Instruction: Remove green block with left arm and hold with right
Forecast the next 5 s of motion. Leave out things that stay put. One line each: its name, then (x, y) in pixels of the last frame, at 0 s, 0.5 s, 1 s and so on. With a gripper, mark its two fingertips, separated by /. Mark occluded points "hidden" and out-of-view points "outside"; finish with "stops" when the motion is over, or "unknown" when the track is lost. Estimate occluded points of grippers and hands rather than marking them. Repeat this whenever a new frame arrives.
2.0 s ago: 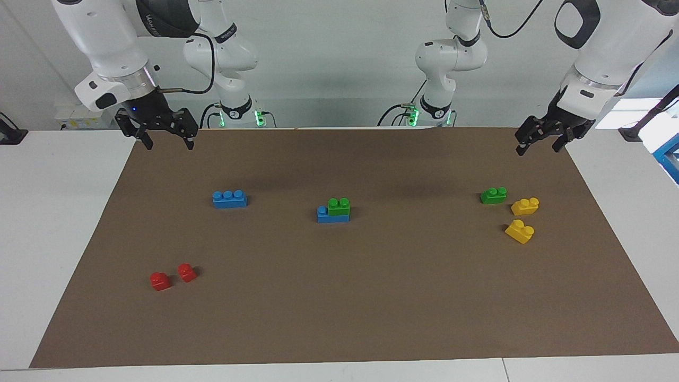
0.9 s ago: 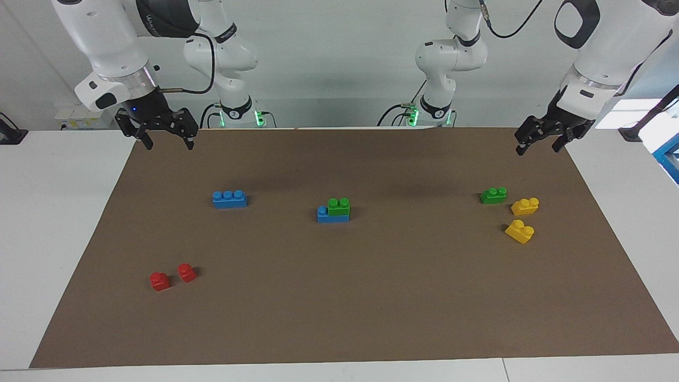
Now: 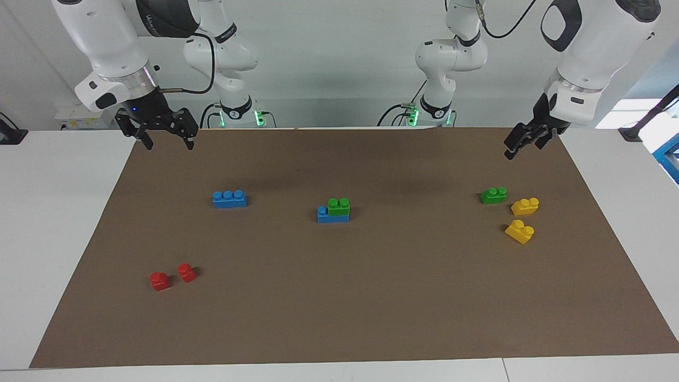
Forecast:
robot's left gripper: (510, 156)/(539, 146) (472, 160)/(487, 139) (445, 164)/(445, 139) (415, 164)/(410, 140) (384, 186)/(376, 162) (369, 197)/(360, 173) (359, 210)/(350, 186) (350, 216)/(343, 192) (343, 213)/(336, 189) stops
robot's right gripper: (152, 147)/(190, 147) (152, 147)/(190, 147) (152, 146)/(190, 148) (160, 141)/(188, 154) (220, 134)/(221, 160) (254, 146)/(253, 173) (276, 160)/(277, 188) (293, 168)/(292, 195) (298, 177)/(297, 203) (308, 190)/(307, 215) (316, 199)/(315, 223)

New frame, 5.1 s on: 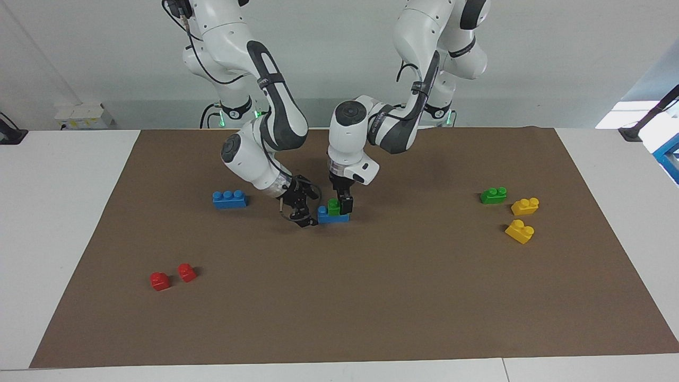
green block: (338, 207) (338, 207) (338, 207) (338, 207) (338, 208) (338, 208) (337, 208) (337, 205) (345, 200) (379, 207) (426, 215)
blue block: (333, 214) (333, 214) (333, 214) (333, 214) (334, 216) (333, 216) (332, 216) (332, 217) (327, 218) (289, 222) (243, 232)
robot's left gripper: (343, 214)/(336, 191) (344, 214)/(337, 191) (344, 215)/(337, 192) (345, 215)/(338, 193) (345, 216)/(338, 193) (345, 216)/(338, 195) (345, 215)/(342, 207) (344, 214)/(341, 206) (354, 204)/(350, 195) (386, 215)/(383, 206) (438, 224)/(437, 215)
robot's right gripper: (317, 200)/(316, 224) (319, 205)/(319, 229) (329, 204)/(329, 227) (328, 208)/(328, 227) (326, 215)/(327, 225) (326, 216)/(326, 225) (324, 216)/(325, 225) (324, 217)/(325, 225) (322, 218)/(322, 226) (286, 221)/(287, 230) (237, 233)/(236, 242)

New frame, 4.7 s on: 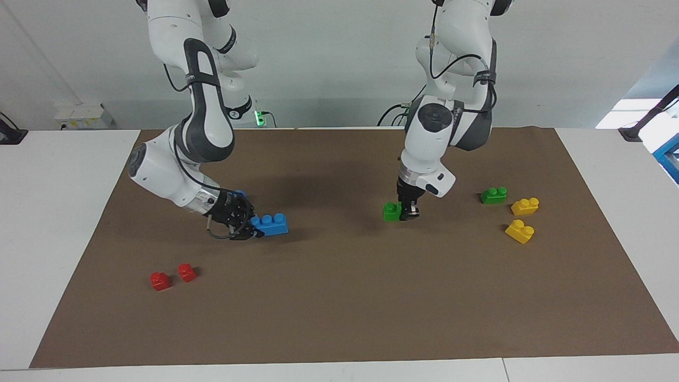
green block: (394, 212) (440, 216) (462, 216) (469, 217) (472, 218) stops
blue block: (269, 225) (232, 235) (228, 232) stops
robot's left gripper: (402, 219)/(399, 210) (450, 225)/(449, 216) (473, 225)/(474, 217) (477, 229)/(478, 221) (478, 229)/(481, 221) (482, 229)/(485, 222) (479, 233)/(490, 216) (493, 223)/(507, 204) (505, 195)/(529, 184) (512, 157)/(543, 151) (520, 141)/(553, 138)
robot's right gripper: (265, 225)/(265, 235) (226, 235)/(224, 245) (220, 232)/(219, 242) (223, 229)/(222, 238) (223, 228)/(222, 238) (215, 214)/(216, 238) (199, 188)/(206, 210) (164, 150)/(185, 163) (141, 134)/(176, 137) (134, 134)/(172, 135) (134, 134)/(172, 134)

